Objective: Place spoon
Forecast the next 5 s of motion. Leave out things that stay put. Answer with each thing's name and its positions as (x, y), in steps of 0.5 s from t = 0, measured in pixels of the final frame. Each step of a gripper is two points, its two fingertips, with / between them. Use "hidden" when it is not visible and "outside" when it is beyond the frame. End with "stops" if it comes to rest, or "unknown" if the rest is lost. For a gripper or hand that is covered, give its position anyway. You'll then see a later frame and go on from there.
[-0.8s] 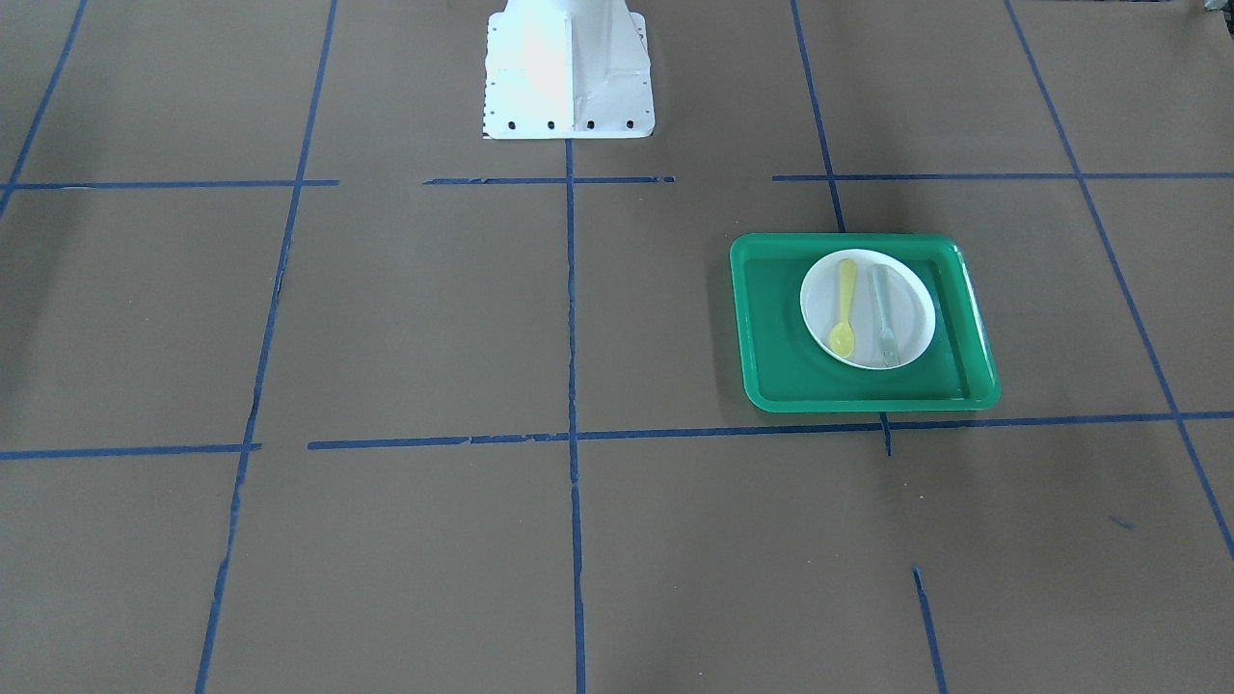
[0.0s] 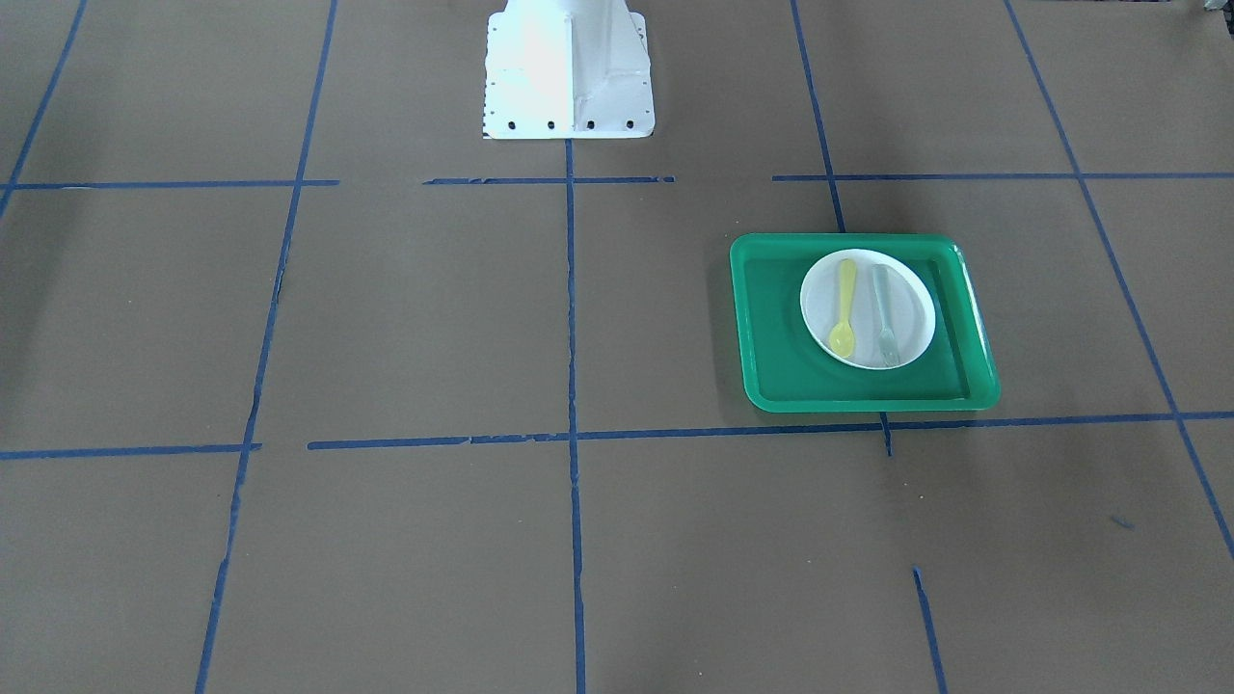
yellow plastic spoon: (845, 310) (845, 310) (845, 310) (845, 310) (845, 310) (845, 310) (845, 310) (845, 310) (841, 309) (806, 313) (777, 316)
robot's left gripper: outside outside (1185, 295)/(1121, 278) (1011, 310)/(950, 295) (903, 322)/(848, 309) (871, 327)/(823, 315) (862, 325)/(820, 314) (854, 323)/(824, 315) (841, 316)/(831, 313) (809, 299)/(799, 298) (772, 321)/(762, 321)

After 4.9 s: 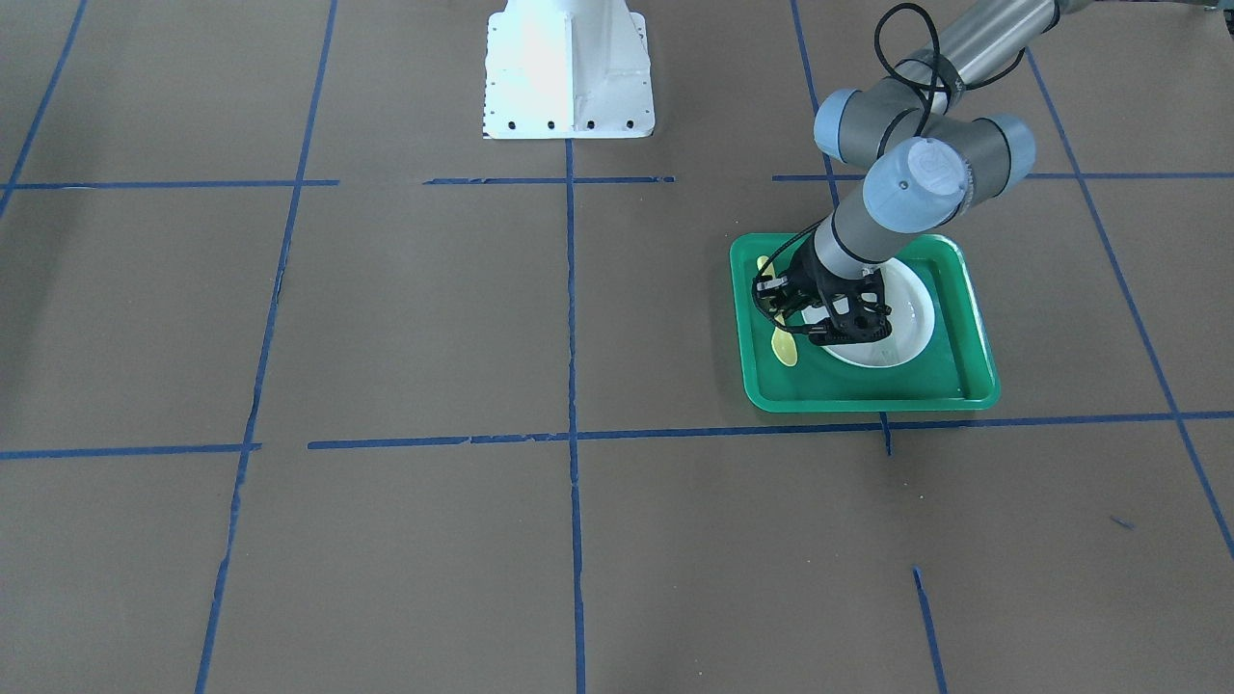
robot's left gripper: (775, 320)/(765, 320) (770, 322)/(760, 323) (792, 329)/(761, 328) (959, 364)/(900, 359) outside/(1180, 328) outside outside outside outside stops

